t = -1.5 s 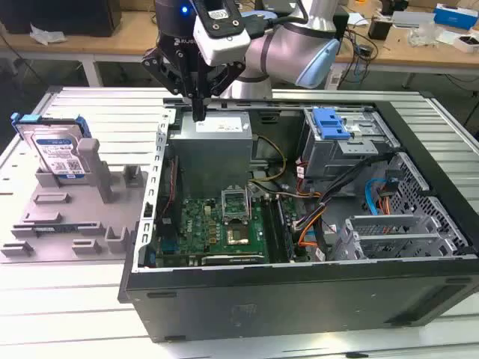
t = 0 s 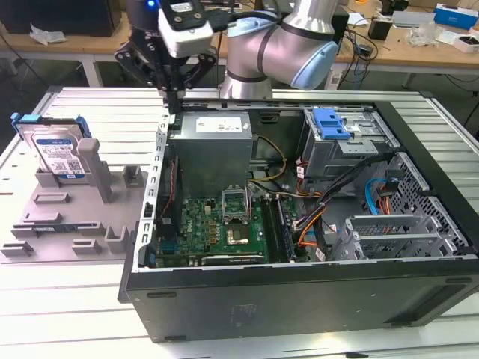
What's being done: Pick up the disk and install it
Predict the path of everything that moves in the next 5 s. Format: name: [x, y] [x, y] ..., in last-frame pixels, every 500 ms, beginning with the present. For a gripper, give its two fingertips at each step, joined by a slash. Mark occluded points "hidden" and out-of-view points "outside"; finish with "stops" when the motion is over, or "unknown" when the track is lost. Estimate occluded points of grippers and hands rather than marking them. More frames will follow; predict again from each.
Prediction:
gripper: [173, 111]/[173, 111] [151, 108]/[150, 108] [136, 106]/[136, 106] [120, 104]/[120, 104] [106, 102]/[106, 102] [95, 99]/[94, 99] [84, 97]/[84, 97] [73, 95]/[73, 95] [61, 92]/[61, 92] [52, 90]/[51, 90] [47, 89]/[47, 89]

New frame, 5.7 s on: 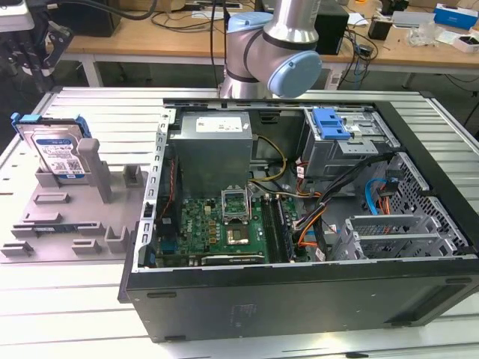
gripper: [45, 89]/[45, 89] [45, 89]/[44, 89] [44, 89]/[44, 89] [44, 91]/[44, 91] [44, 93]/[44, 93] [44, 94]/[44, 94] [47, 93]/[46, 93] [47, 95]/[46, 96] [47, 98]/[47, 98] [48, 101]/[48, 101] [54, 101]/[43, 105]

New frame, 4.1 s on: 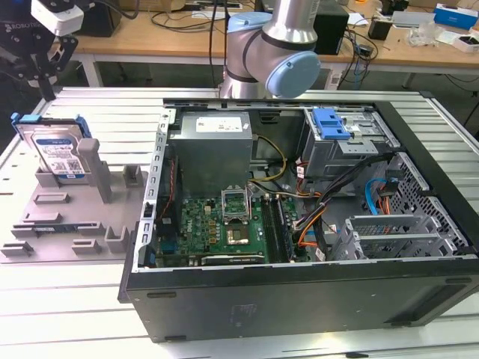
gripper: [48, 99]/[47, 99] [48, 101]/[48, 101] [55, 101]/[42, 105] [60, 99]/[37, 109] [59, 99]/[39, 110] [60, 100]/[41, 111] [63, 100]/[46, 112] [65, 100]/[50, 113] stops

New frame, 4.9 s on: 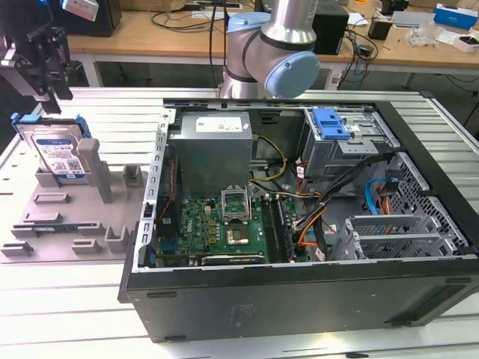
gripper: [64, 100]/[52, 113] [63, 100]/[52, 113] [57, 101]/[45, 114] [45, 101]/[33, 114] [36, 103]/[24, 116] [35, 106]/[24, 119] [34, 108]/[23, 121] [33, 111]/[23, 124] [33, 113]/[24, 126] [35, 116]/[25, 129] [35, 118]/[26, 131]

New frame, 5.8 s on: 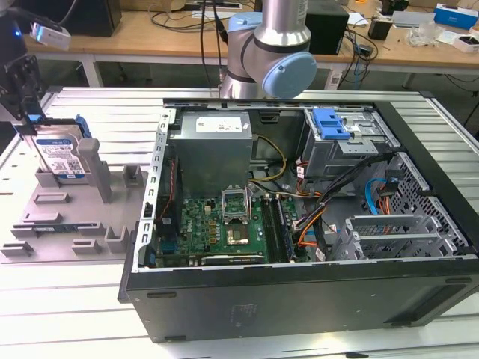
gripper: [37, 122]/[28, 135] [38, 123]/[29, 136] [38, 123]/[29, 136] [38, 124]/[30, 137] [39, 126]/[31, 139] [40, 127]/[32, 140] [41, 128]/[32, 141] [41, 129]/[33, 142] stops

